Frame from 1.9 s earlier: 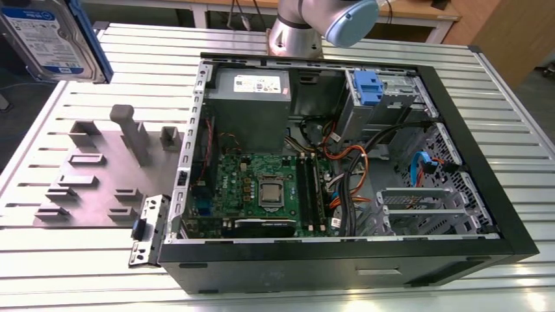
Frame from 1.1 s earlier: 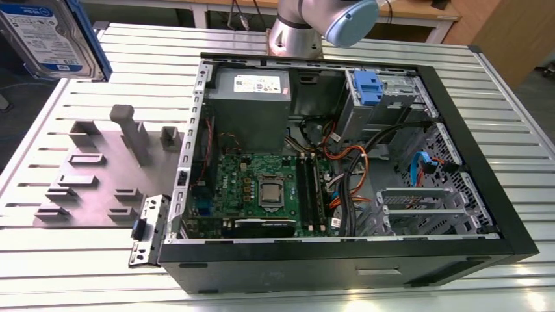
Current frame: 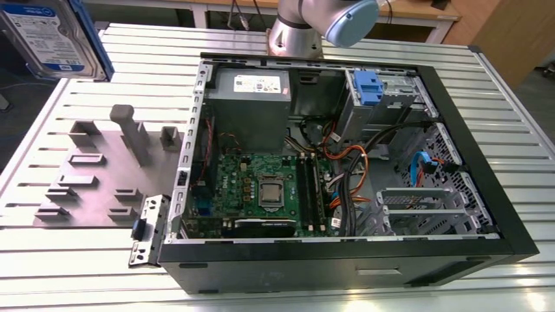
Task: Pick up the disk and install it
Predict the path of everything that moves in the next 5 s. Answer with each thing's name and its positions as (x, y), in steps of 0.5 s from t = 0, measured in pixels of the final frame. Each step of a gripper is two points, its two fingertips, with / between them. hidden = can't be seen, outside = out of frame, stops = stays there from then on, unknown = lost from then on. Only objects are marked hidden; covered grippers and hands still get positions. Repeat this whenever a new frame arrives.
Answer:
hard disk in blue caddy: (49, 29) (54, 29) (61, 30) (70, 30) (80, 30) (87, 30) (95, 31) (103, 31) (112, 31) (120, 31) (128, 31)
black two-finger gripper: (17, 1)/(23, 0) (24, 1)/(29, 0) (32, 2)/(37, 0) (41, 3)/(47, 0) (54, 3)/(58, 0) (62, 4)/(66, 0) (71, 5)/(75, 0) (82, 5)/(86, 1) (92, 6)/(96, 1) (102, 6)/(105, 2) (112, 7)/(115, 2)

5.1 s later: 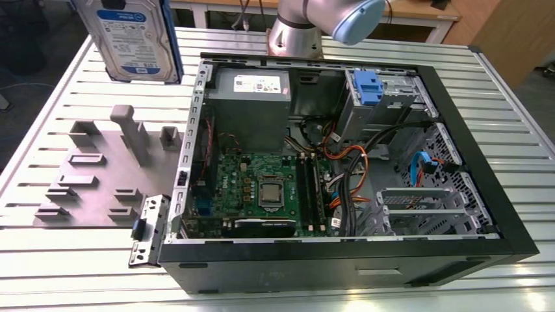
hard disk in blue caddy: (130, 31) (138, 32) (146, 32) (149, 32) (153, 31) (154, 30) (152, 30) (144, 30) (140, 28) (139, 23) (149, 22)
black two-finger gripper: (114, 7)/(117, 3) (123, 7)/(127, 3) (133, 8)/(136, 3) (140, 8)/(144, 3) (149, 8)/(151, 3) (151, 8)/(154, 3) (149, 8)/(152, 2) (139, 7)/(142, 2) (134, 6)/(138, 1) outside outside

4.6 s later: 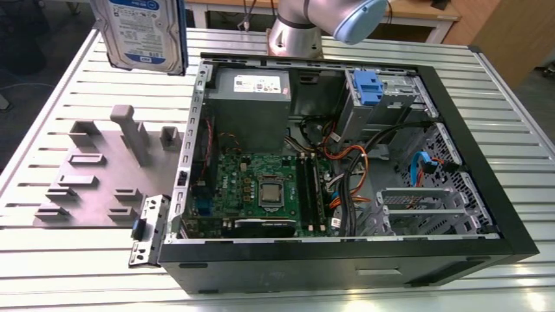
hard disk in blue caddy: (139, 22) (151, 22) (166, 23) (183, 24) (200, 24) (220, 26) (238, 27) (253, 28) (267, 29) (280, 31) (294, 32)
black two-finger gripper: outside outside outside outside (201, 0)/(203, 0) (223, 2)/(224, 0) (241, 4)/(242, 0) (258, 5)/(258, 0) (272, 6)/(272, 1) (287, 7)/(287, 2) (302, 8)/(302, 3)

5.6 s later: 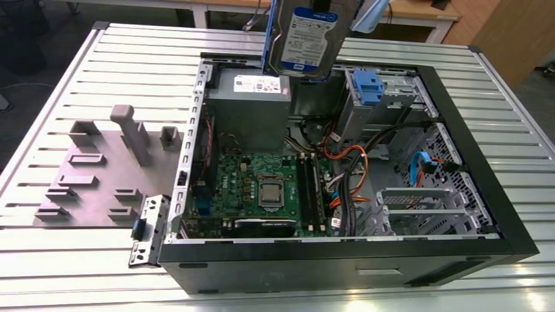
hard disk in blue caddy: (310, 34) (312, 40) (314, 46) (316, 53) (318, 62) (321, 71) (323, 81) (326, 91) (329, 102) (333, 114) (337, 127)
black two-finger gripper: (320, 10)/(319, 4) (322, 17)/(321, 11) (324, 24)/(323, 18) (326, 32)/(325, 25) (329, 43)/(327, 36) (332, 54)/(330, 46) (335, 66)/(333, 58) (337, 76)/(335, 67) (340, 89)/(338, 79) (345, 103)/(342, 92) (350, 117)/(348, 106)

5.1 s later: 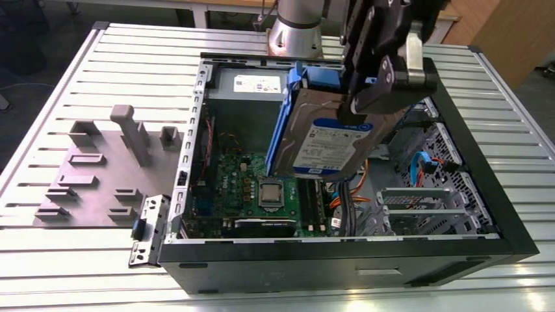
hard disk in blue caddy: (337, 129) (342, 139) (354, 145) (371, 148) (381, 149) (391, 150) (399, 150) (405, 150) (417, 151) (431, 152) (444, 153)
black two-finger gripper: (351, 120)/(349, 109) (356, 132)/(354, 120) (371, 138)/(368, 126) (392, 142)/(388, 130) (404, 143)/(399, 131) (415, 144)/(410, 132) (424, 145)/(419, 133) (431, 146)/(426, 133) (445, 147)/(440, 134) (461, 148)/(455, 135) (477, 149)/(470, 136)

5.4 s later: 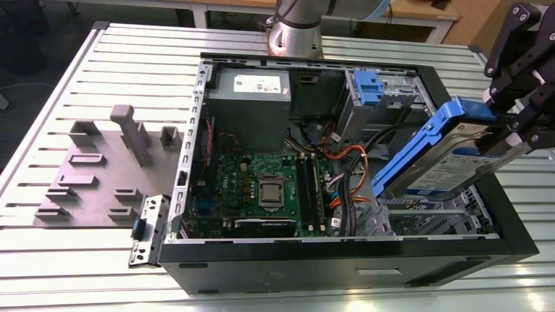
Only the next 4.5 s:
hard disk in blue caddy: (455, 154) (459, 156) (462, 157) (465, 159) (464, 160) (464, 161) (463, 162) (462, 164) (460, 165) (457, 167)
black two-finger gripper: (490, 150)/(482, 137) (494, 151)/(486, 138) (497, 153)/(490, 140) (500, 155)/(492, 142) (499, 156)/(491, 143) (498, 157)/(490, 144) (497, 159)/(489, 146) (496, 160)/(488, 147) (494, 162)/(486, 149) (491, 164)/(484, 151)

